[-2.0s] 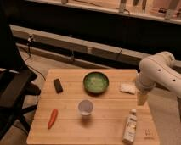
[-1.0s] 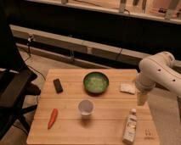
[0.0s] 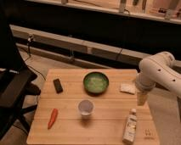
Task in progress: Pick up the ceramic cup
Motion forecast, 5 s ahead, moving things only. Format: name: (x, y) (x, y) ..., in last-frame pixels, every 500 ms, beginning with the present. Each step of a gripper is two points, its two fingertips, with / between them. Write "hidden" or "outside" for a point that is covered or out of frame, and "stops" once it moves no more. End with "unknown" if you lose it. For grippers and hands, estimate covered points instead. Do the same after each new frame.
robot's right gripper: (140, 105)/(134, 84) (137, 104)/(131, 84) (135, 103)/(127, 83) (134, 103)/(126, 83) (133, 102)/(122, 83) (130, 101)/(117, 84) (130, 101)/(116, 84) (127, 101)/(111, 85) (124, 101)/(106, 87) (122, 101)/(103, 89) (119, 101)/(100, 90)

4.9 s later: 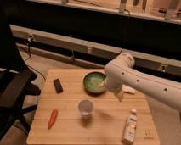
robot's right gripper: (119, 101)/(100, 90) (117, 101)/(97, 92) (114, 101)/(94, 94) (112, 102)/(92, 96) (110, 103)/(89, 98) (108, 103)/(88, 99) (106, 103)/(86, 101) (105, 104)/(85, 102) (104, 104)/(84, 103) stops

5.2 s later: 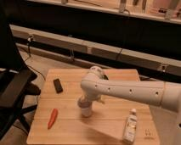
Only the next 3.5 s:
translucent plastic cup: (85, 106) (85, 106) (85, 106) (85, 106) (84, 105) (85, 104) (85, 104) (85, 98)
robot's right gripper: (103, 104)/(83, 102) (102, 103)/(83, 102) (102, 102)/(83, 101) (100, 102)/(84, 101) (100, 100)/(84, 100) (96, 99)/(88, 99) (93, 96)/(90, 96) (93, 94)/(90, 94)

